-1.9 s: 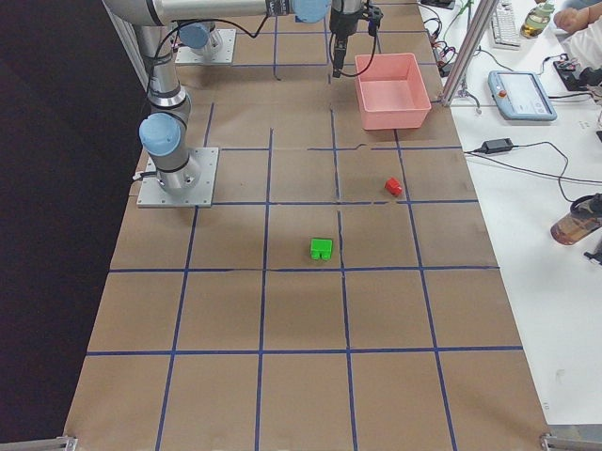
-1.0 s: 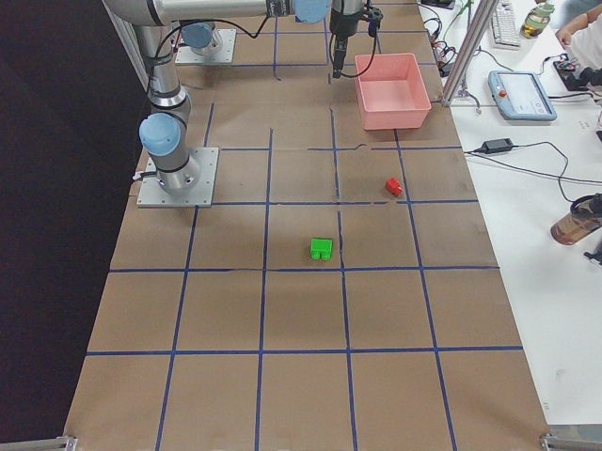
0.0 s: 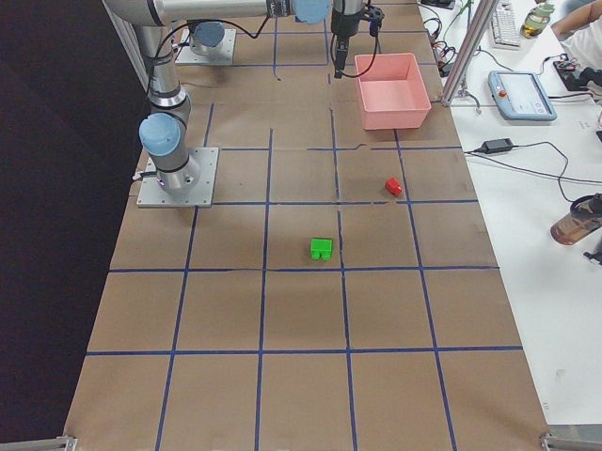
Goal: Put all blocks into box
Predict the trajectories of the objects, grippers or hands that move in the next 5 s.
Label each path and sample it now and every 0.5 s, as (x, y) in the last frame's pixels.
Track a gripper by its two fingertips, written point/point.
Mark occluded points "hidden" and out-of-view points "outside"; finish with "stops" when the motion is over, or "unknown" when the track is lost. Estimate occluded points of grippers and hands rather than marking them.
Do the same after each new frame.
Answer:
green block: (322, 249) (322, 249) (322, 249) (322, 249) (322, 249) (322, 249) (322, 249) (322, 249) (321, 250) (332, 229) (349, 195)
blue block: hidden hidden hidden (305, 17) (305, 17) (305, 17) (305, 16) (305, 15) (308, 8) (326, 13) (354, 25)
robot's left gripper: outside outside outside outside/(314, 3) (312, 4)/(308, 12) (309, 10)/(305, 18) (308, 14)/(304, 21) (306, 18)/(305, 21) (308, 13)/(307, 14) (316, 12)/(316, 14) (341, 21)/(341, 23)
robot's right gripper: (340, 60)/(338, 78) (343, 69)/(341, 88) (349, 100)/(351, 122) (343, 150)/(345, 176) (339, 198)/(341, 226) (333, 220)/(335, 246) (324, 236)/(325, 261) (322, 240)/(322, 263) (319, 246)/(319, 262) (326, 245)/(327, 261) (349, 212)/(348, 229)

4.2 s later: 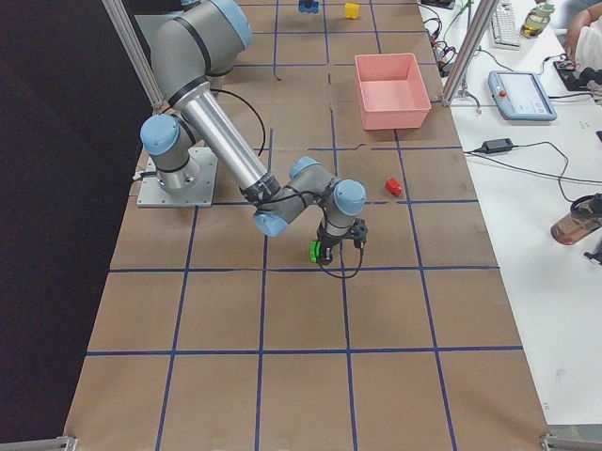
green block: (321, 251) (338, 217) (355, 183) (370, 150) (376, 123) (385, 98) (393, 91) (392, 104) stops
blue block: (309, 6) (336, 18) (364, 30) (384, 45) (378, 73) (374, 88) stops
robot's left gripper: (310, 12)/(309, 13) (323, 14)/(322, 16) (356, 28)/(357, 30) (382, 55)/(383, 57) (380, 51)/(386, 59) (365, 27)/(369, 38) (350, 4)/(350, 15) outside/(344, 3) outside/(346, 9) (352, 7)/(349, 17) (353, 11)/(352, 15)
robot's right gripper: (319, 246)/(319, 262) (334, 239)/(334, 256) (357, 190)/(356, 207) (371, 144)/(370, 158) (376, 116)/(374, 130) (387, 93)/(386, 105) (394, 80)/(393, 91) (395, 77)/(393, 93) (394, 70)/(392, 88) (398, 79)/(397, 98) (407, 111)/(410, 131)

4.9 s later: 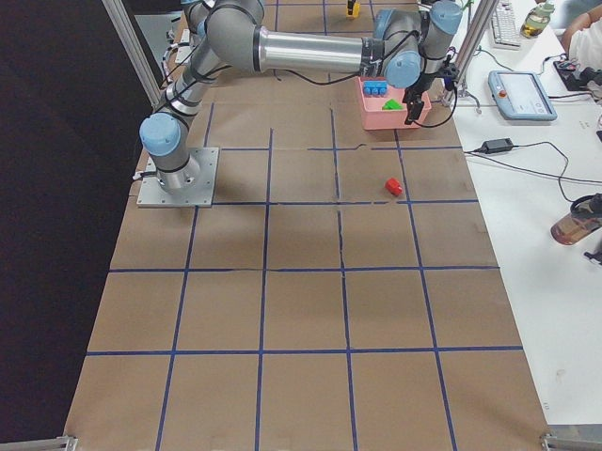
small red block: (393, 187) (393, 187) (393, 187) (393, 187) (394, 188) (396, 187) (397, 184) (399, 150) (402, 105) (400, 88) hidden
yellow block: (353, 9) (366, 23) (378, 36) (388, 51) (386, 69) (385, 78) (385, 78) (385, 78) (385, 78) (385, 78) hidden
robot's left gripper: (352, 11)/(350, 15) (360, 13)/(358, 17) (377, 28)/(378, 32) (386, 56)/(388, 59) (380, 69)/(384, 76) (368, 49)/(372, 60) (348, 14)/(351, 26) outside outside outside outside
robot's right gripper: (405, 102)/(407, 122) (411, 129)/(413, 151) (414, 153)/(409, 173) (418, 173)/(405, 189) (405, 183)/(390, 196) (398, 187)/(387, 196) (398, 184)/(392, 189) (408, 161)/(402, 167) (409, 106)/(405, 113) (402, 79)/(400, 86) (401, 81)/(397, 98)

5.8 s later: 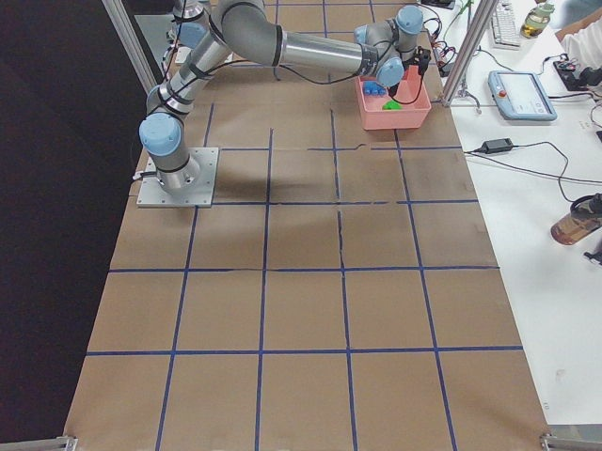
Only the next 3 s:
robot's right gripper: (395, 74)/(391, 94) (384, 65)/(385, 84) (364, 67)/(366, 83) (332, 58)/(333, 75) (320, 61)/(319, 78) stops

